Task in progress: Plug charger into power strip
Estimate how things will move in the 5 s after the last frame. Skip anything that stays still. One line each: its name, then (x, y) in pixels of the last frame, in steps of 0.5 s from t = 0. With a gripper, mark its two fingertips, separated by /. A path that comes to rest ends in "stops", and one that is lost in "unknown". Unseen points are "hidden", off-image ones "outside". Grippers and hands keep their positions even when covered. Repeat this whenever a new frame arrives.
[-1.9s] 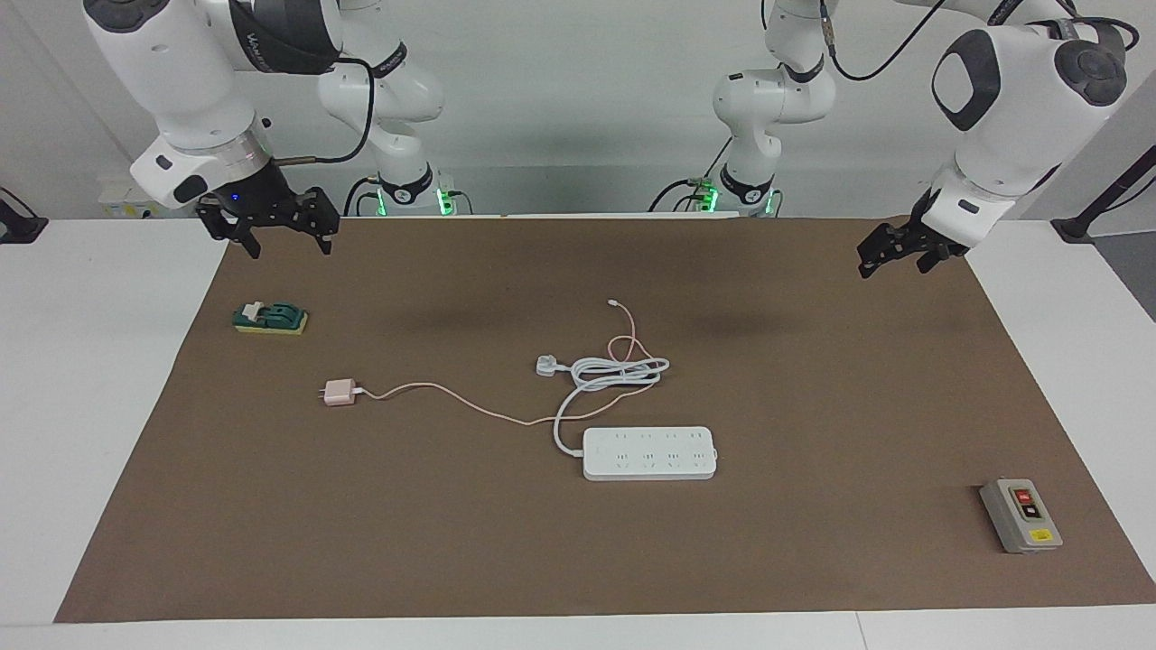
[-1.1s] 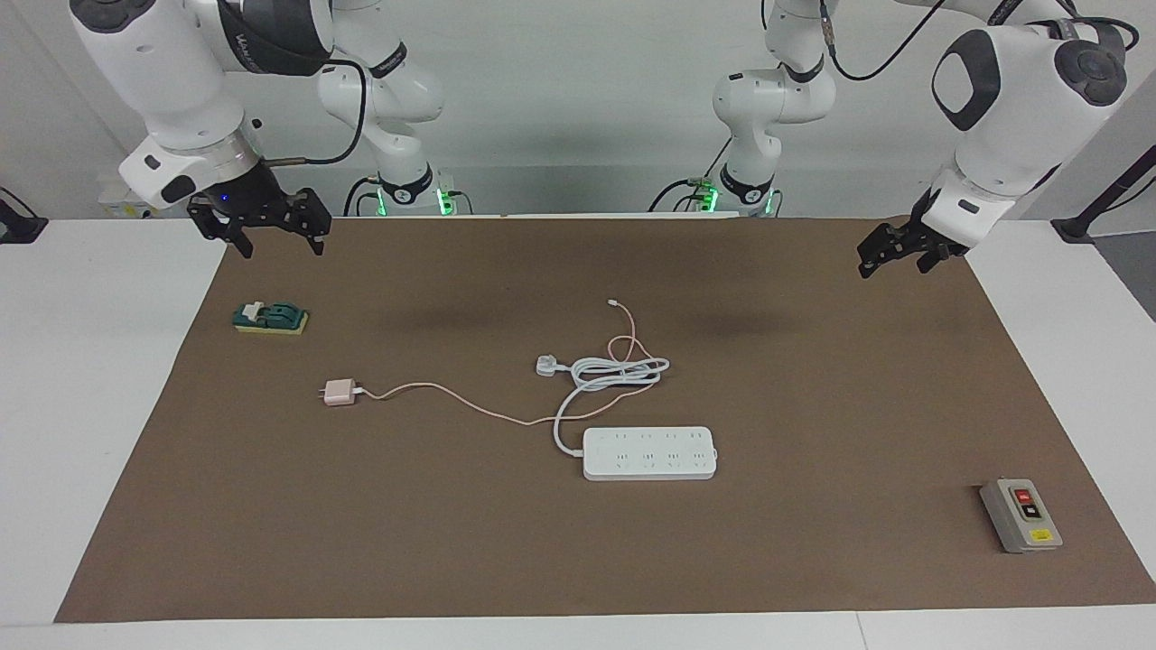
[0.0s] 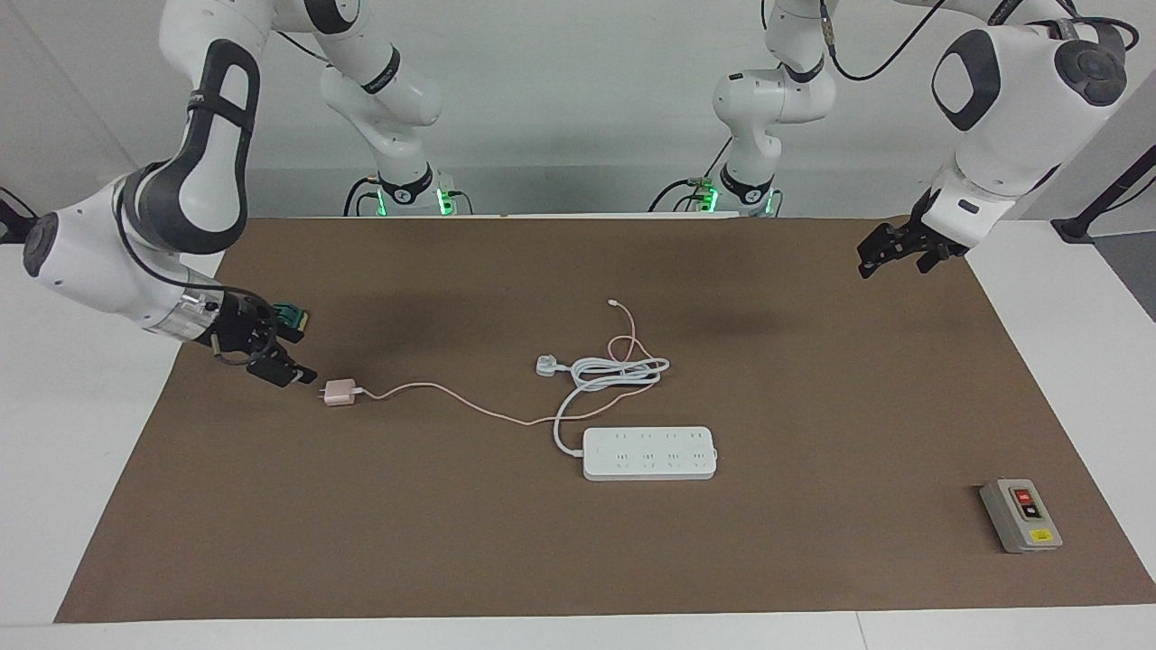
pink charger: (340, 392) (340, 392) (340, 392) (340, 392) (340, 392) (343, 394) (368, 390) (455, 358) (549, 331) (630, 321) (652, 322)
robot's right gripper: (301, 340)/(314, 377) (317, 368)/(318, 409) (328, 362)/(329, 403) (339, 371)/(340, 412) (342, 375)/(342, 415) (348, 389)/(349, 410) (367, 389)/(368, 412) (429, 357)/(432, 383) (547, 322)/(552, 350) (638, 309)/(642, 335) (648, 313)/(651, 339)

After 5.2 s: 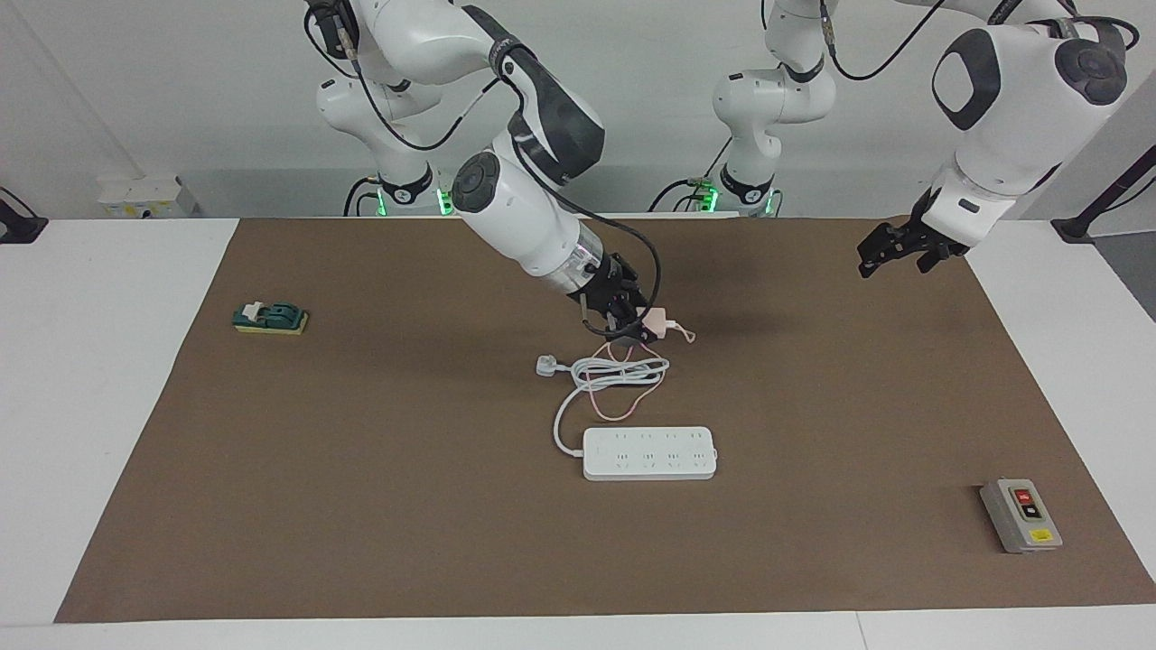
robot's left gripper: (867, 272)/(920, 266) (867, 272)/(920, 266) (867, 272)/(920, 266) (867, 272)/(920, 266) (867, 272)/(921, 266) (878, 279)/(919, 280) (838, 312)/(848, 322) (793, 304)/(785, 316) (734, 298)/(724, 312) (701, 307)/(698, 328) (677, 299)/(674, 321)

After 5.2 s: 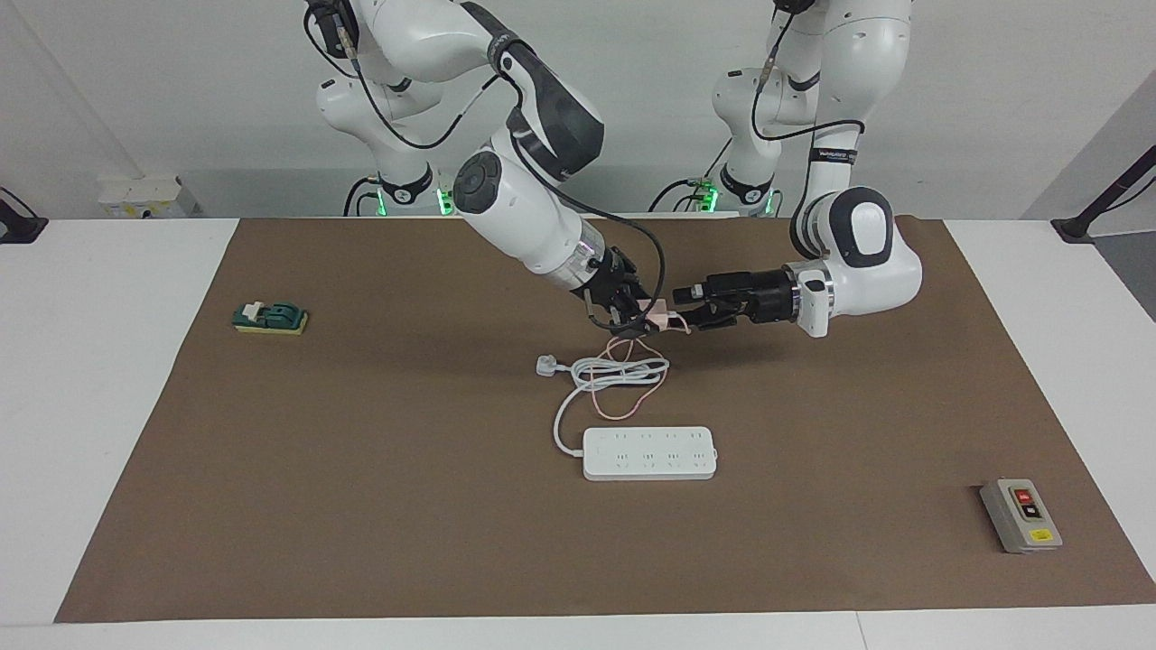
pink charger: (654, 314) (654, 314) (656, 316) (657, 318) (658, 318) (660, 318) (664, 318) (686, 322) (742, 333) (783, 360) (769, 387)
robot's left gripper: (678, 299)/(673, 321) (677, 297)/(670, 323) (657, 298)/(656, 330) (655, 297)/(653, 325) (653, 306)/(651, 322) (655, 311)/(655, 321) (660, 312)/(658, 322) (690, 318)/(691, 329) (742, 327)/(750, 338) (779, 350)/(793, 361) (785, 386)/(801, 399)
robot's right gripper: (648, 305)/(653, 331) (648, 305)/(653, 331) (648, 305)/(653, 331) (648, 305)/(653, 331) (648, 305)/(653, 331) (649, 304)/(654, 330) (647, 299)/(653, 333) (639, 293)/(648, 341) (590, 301)/(593, 353) (500, 313)/(503, 364) (417, 314)/(435, 356)

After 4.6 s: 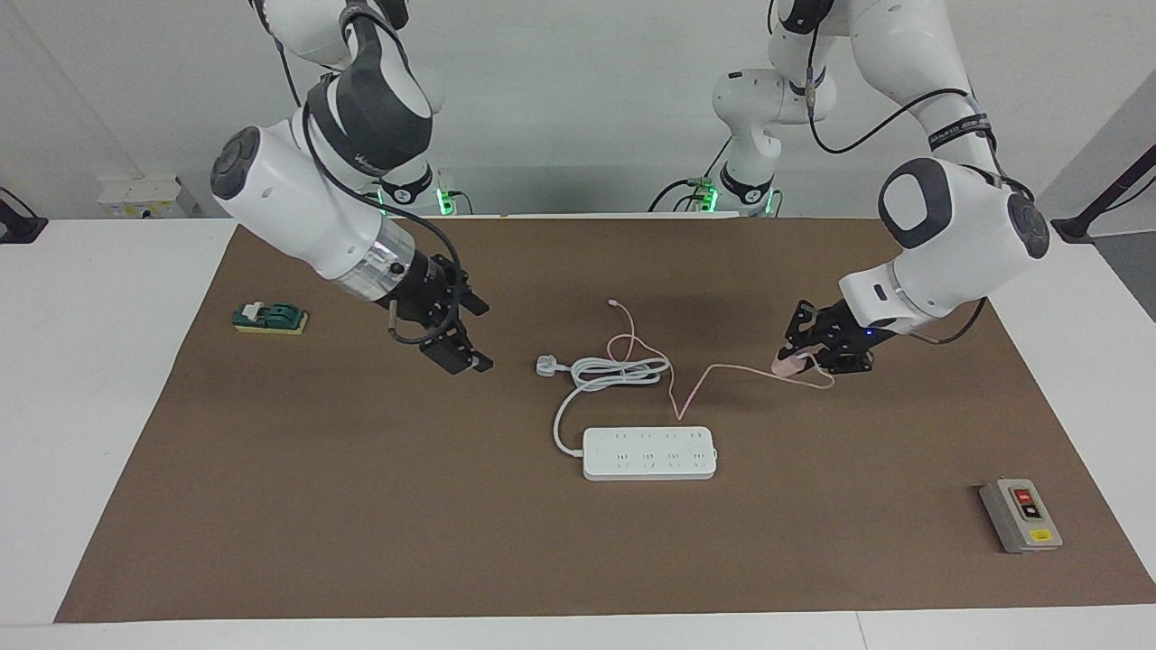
pink charger: (789, 365) (766, 391) (738, 414) (716, 422) (708, 422) (701, 422) (701, 422) (706, 426) (704, 425) stops
robot's left gripper: (784, 357)/(799, 368) (779, 391)/(795, 404) (734, 408)/(747, 422) (714, 418)/(724, 432) (705, 415)/(714, 429) (700, 416)/(709, 430) (699, 417)/(708, 431) (706, 422)/(715, 436) (701, 421)/(711, 435) stops
robot's right gripper: (483, 314)/(486, 365) (405, 313)/(428, 352) (322, 300)/(371, 318) (266, 265)/(330, 265) (274, 228)/(338, 225) (259, 234)/(325, 234) (259, 234)/(325, 234) (262, 234)/(328, 233) stops

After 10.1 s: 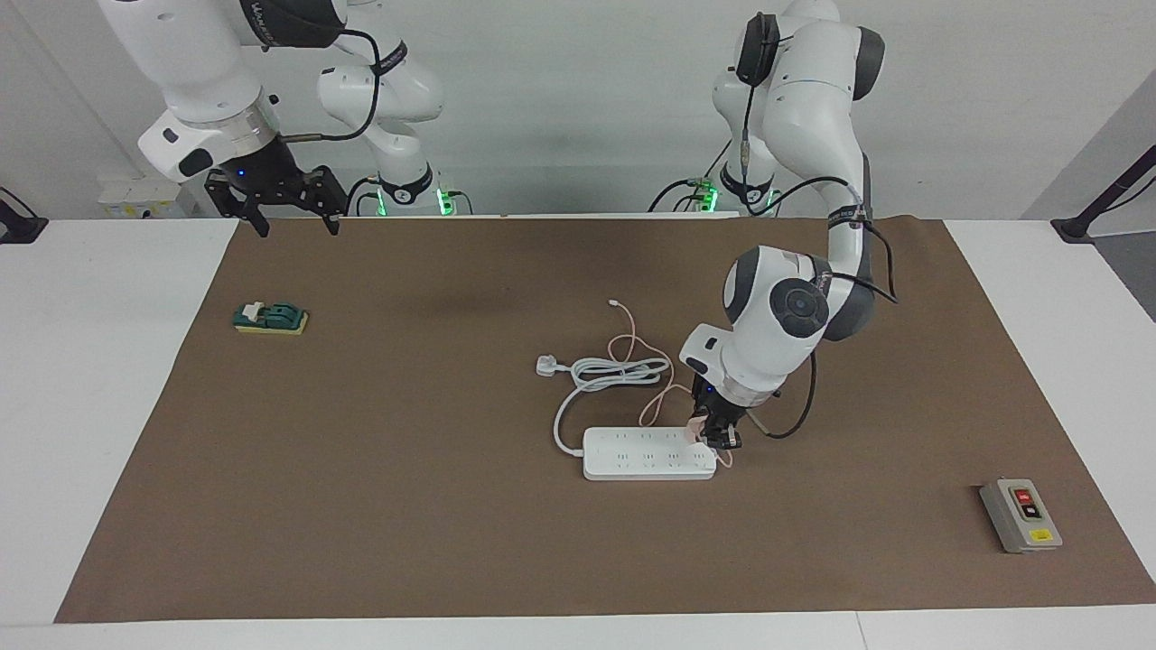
robot's left gripper: (697, 422)/(703, 438) (697, 422)/(703, 438) (697, 422)/(703, 438) (697, 421)/(702, 437) (698, 422)/(702, 437) (697, 422)/(701, 439) (704, 424)/(709, 443) (727, 419)/(742, 467) (765, 357)/(796, 405) (855, 281)/(906, 324) (912, 223)/(977, 243)

